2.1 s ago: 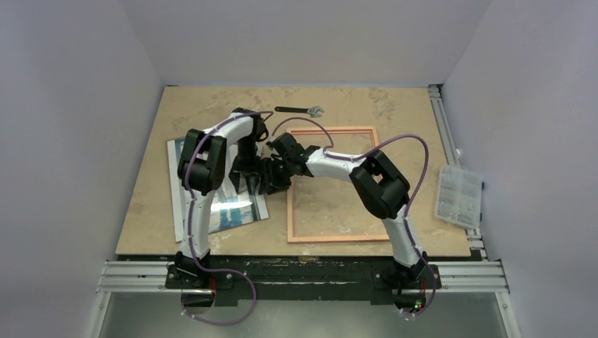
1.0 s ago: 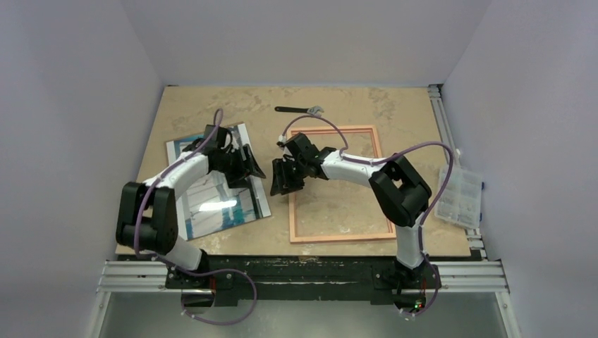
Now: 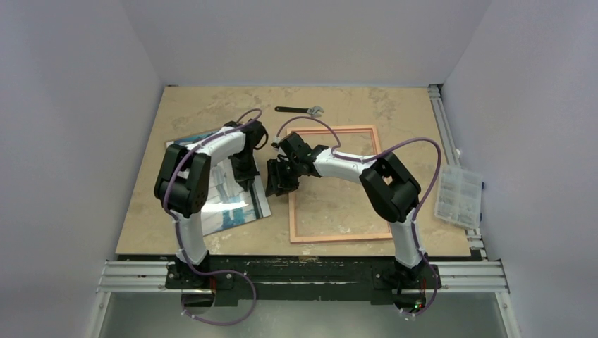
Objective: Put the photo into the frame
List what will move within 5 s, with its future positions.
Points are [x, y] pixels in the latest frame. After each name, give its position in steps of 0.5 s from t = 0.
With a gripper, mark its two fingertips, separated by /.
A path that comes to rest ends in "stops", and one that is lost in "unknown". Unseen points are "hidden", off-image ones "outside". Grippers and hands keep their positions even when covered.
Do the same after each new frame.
printed photo: [217, 179] [216, 179] [215, 178] [214, 177] [213, 177] [212, 176] [215, 170] [218, 162] [221, 158] stops
clear glazing sheet: [217, 179] [216, 179] [215, 178] [214, 177] [213, 177] [212, 176] [215, 170] [218, 162] [221, 158] stops
robot's left gripper: [246, 190]/[247, 189] [263, 195]/[264, 195] [257, 189]/[258, 188] [219, 194]/[238, 179] [187, 172]/[210, 155] [175, 170]/[200, 153] [187, 195]/[211, 177] [191, 209]/[207, 188] [197, 206]/[208, 187] [203, 197]/[211, 181] [200, 191]/[208, 175]
robot's right gripper: [267, 194]/[276, 194] [268, 192]/[277, 192] [266, 191]/[274, 192] [265, 196]/[274, 195] [251, 222]/[255, 218] [252, 222]/[254, 220] [271, 180]/[274, 179] [263, 158]/[270, 158] [253, 160]/[260, 160] stops

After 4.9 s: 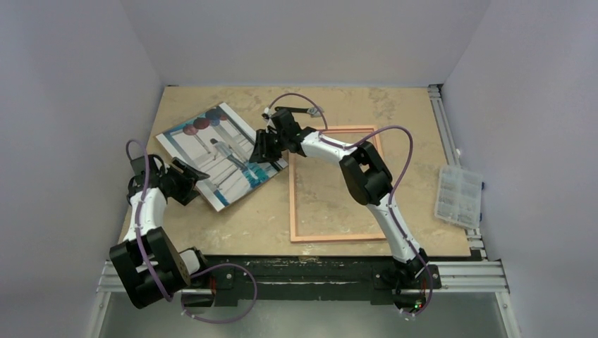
robot's left gripper: [200, 191]/[208, 175] [202, 191]/[210, 176] [208, 193]/[212, 184] [208, 187]/[209, 186] [209, 175]/[211, 173] [216, 176]/[217, 175] [219, 178]/[221, 177] stops
robot's right gripper: [251, 163]/[257, 163] [251, 168]/[258, 168] [254, 175]/[261, 176] [258, 178]/[267, 179] [264, 156]/[277, 162] [265, 141]/[278, 147] [268, 138]/[283, 143] [272, 133]/[279, 141] [271, 134]/[279, 142] [269, 135]/[281, 141] [263, 139]/[271, 146]

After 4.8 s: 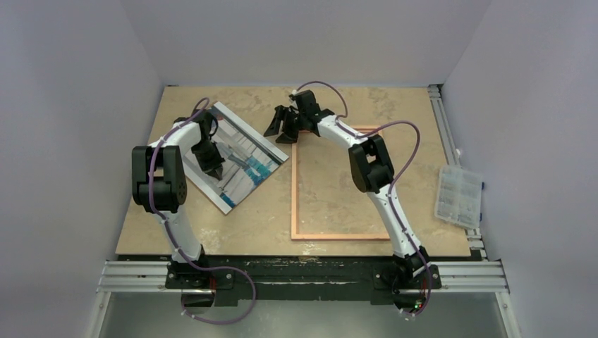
printed photo: [222, 156] [219, 158] [218, 161] [217, 166] [218, 168] [219, 168] [221, 167] [220, 167] [215, 168] [216, 171] [235, 180]
clear glazing sheet: [222, 156] [219, 158] [218, 161] [217, 166] [218, 168] [219, 168] [221, 167] [220, 167] [215, 168] [216, 171] [232, 180]
robot's left gripper: [220, 178]/[221, 178] [220, 178]/[221, 178] [220, 178]/[221, 178] [229, 182]/[230, 182] [248, 195]/[249, 195] [260, 208]/[264, 207] [230, 170]/[245, 159] [232, 179]/[245, 174] [239, 179]/[249, 176] stops
robot's right gripper: [265, 137]/[276, 142] [263, 139]/[269, 147] [267, 144]/[274, 152] [269, 153]/[275, 160] [265, 173]/[273, 179] [274, 178]/[284, 181] [265, 167]/[278, 170] [263, 169]/[275, 174] [259, 171]/[265, 176] [263, 179]/[264, 180] [281, 184]/[282, 184]

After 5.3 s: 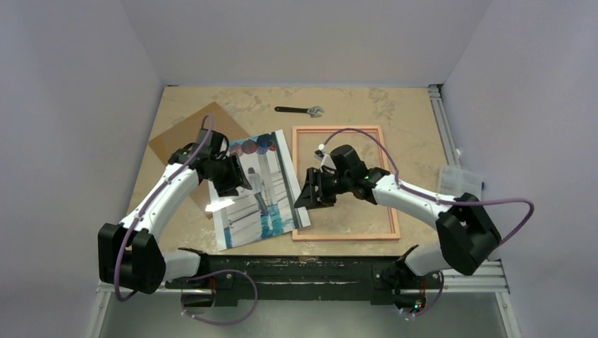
clear glazing sheet: [249, 189] [249, 189] [247, 189] [245, 189] [246, 189] [258, 191] [273, 198] [276, 204] [279, 204] [282, 204] [289, 191]
robot's left gripper: [239, 193]/[251, 187] [230, 198]/[244, 191] [219, 194]/[230, 187] [219, 194]/[229, 188] [220, 194]/[230, 188] [223, 178]/[238, 170] [230, 190]/[245, 181] [231, 208]/[246, 200] [236, 215]/[250, 206] [238, 214]/[251, 205] [236, 208]/[251, 199]
robot's right gripper: [296, 205]/[306, 206] [286, 191]/[300, 192] [263, 177]/[276, 180] [254, 176]/[265, 182] [253, 177]/[254, 178] [281, 180]/[282, 181] [332, 214]/[347, 218] [325, 191]/[340, 196] [318, 177]/[325, 183] [307, 179]/[308, 181] [308, 171]/[308, 171]

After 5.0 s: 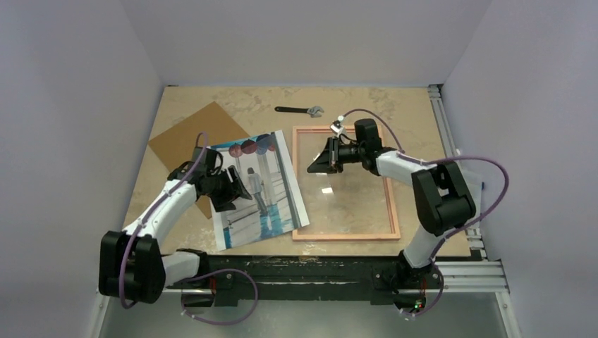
printed photo: [257, 189] [257, 189] [257, 189] [257, 189] [250, 188] [246, 188] [244, 188] [239, 189] [230, 190] stops
clear glazing sheet: [290, 190] [324, 156] [358, 156] [351, 171] [346, 175] [343, 177] [341, 178] [335, 180] [328, 182] [327, 185] [326, 188]
wooden picture frame: [342, 181] [342, 181] [342, 181] [342, 181] [340, 182] [339, 182] [338, 182] [333, 185] [326, 190] stops
robot's left gripper: [236, 207]/[251, 197] [254, 193]/[272, 185] [316, 185]/[334, 183] [312, 196]/[328, 195] [296, 203]/[311, 202] [281, 208]/[295, 206] [288, 206]/[293, 205] [283, 208]/[287, 208] [269, 214]/[283, 212] [267, 204]/[283, 199] [266, 210]/[275, 207]
robot's right gripper: [308, 169]/[309, 170] [339, 124]/[340, 124] [390, 124]/[392, 125] [392, 136]/[393, 136] [380, 140]/[382, 140] [374, 145]/[376, 145] [370, 147]/[371, 147] [357, 142]/[358, 143] [353, 142]/[353, 142] [357, 149]/[358, 149] [348, 162]/[349, 162]

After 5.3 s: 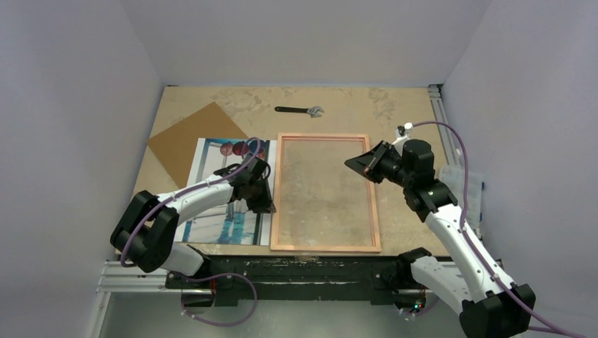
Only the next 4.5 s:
robot's right gripper: [347, 161]/[347, 162] [345, 158]/[345, 159] [344, 155]/[344, 155] [344, 152]/[344, 152] [341, 152]/[342, 153] [341, 152]/[341, 153] [340, 149]/[341, 149] [341, 145]/[341, 146] [339, 148]/[340, 149] [343, 152]/[344, 153]

